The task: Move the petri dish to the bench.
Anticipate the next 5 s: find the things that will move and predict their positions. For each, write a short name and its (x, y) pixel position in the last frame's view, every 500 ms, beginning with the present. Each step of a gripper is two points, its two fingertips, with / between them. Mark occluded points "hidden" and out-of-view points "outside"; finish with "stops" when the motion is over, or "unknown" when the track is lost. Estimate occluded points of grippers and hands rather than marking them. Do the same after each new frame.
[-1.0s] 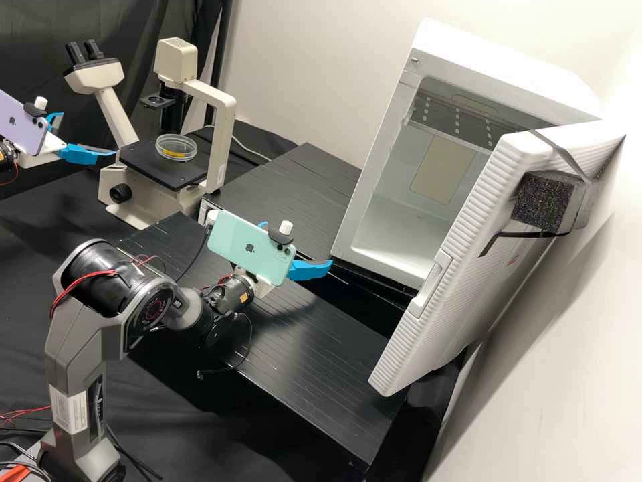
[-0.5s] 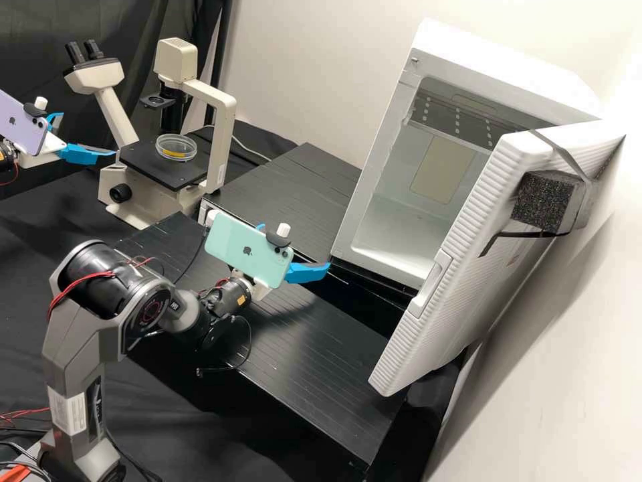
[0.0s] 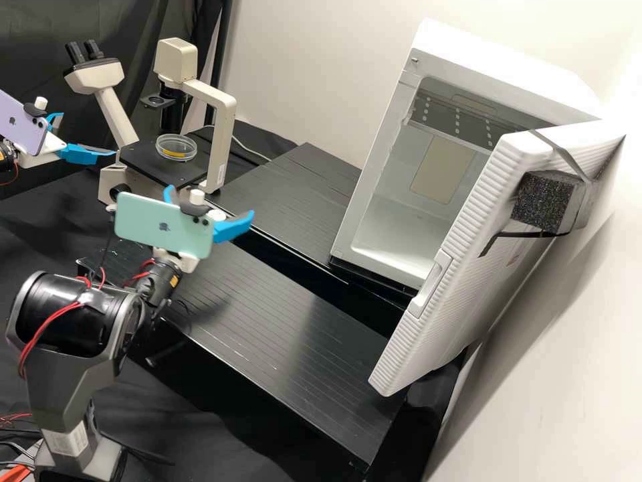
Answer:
robot's right gripper: (255, 220)/(162, 190) (222, 170)/(126, 147) (206, 146)/(116, 126) (200, 153)/(117, 136) (198, 159)/(119, 132) (202, 161)/(127, 137) (205, 165)/(132, 141) (192, 162)/(147, 149) (187, 163)/(141, 151) stops

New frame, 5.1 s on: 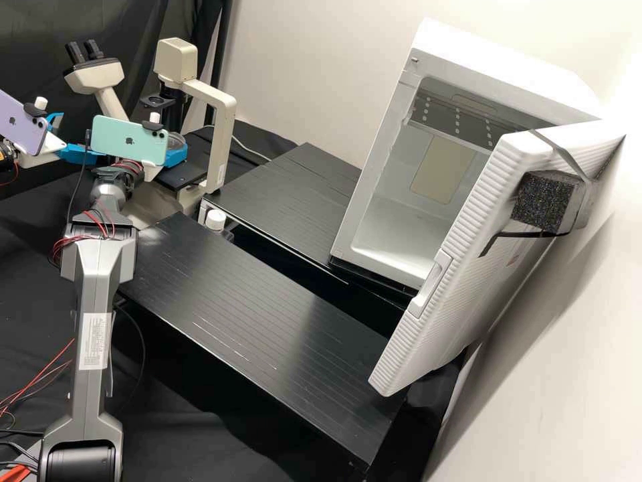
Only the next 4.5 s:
clear petri dish with yellow contents: (167, 146) (174, 152) (180, 156) (205, 187) (252, 256) (260, 280) (255, 281) (259, 281) (259, 284) (265, 288)
robot's right gripper: (183, 165)/(137, 152) (192, 160)/(143, 148) (198, 153)/(146, 141) (227, 189)/(173, 175) (273, 267)/(225, 245) (281, 293)/(233, 265) (274, 295)/(226, 265) (285, 316)/(209, 268) (286, 316)/(211, 267) (298, 330)/(227, 270)

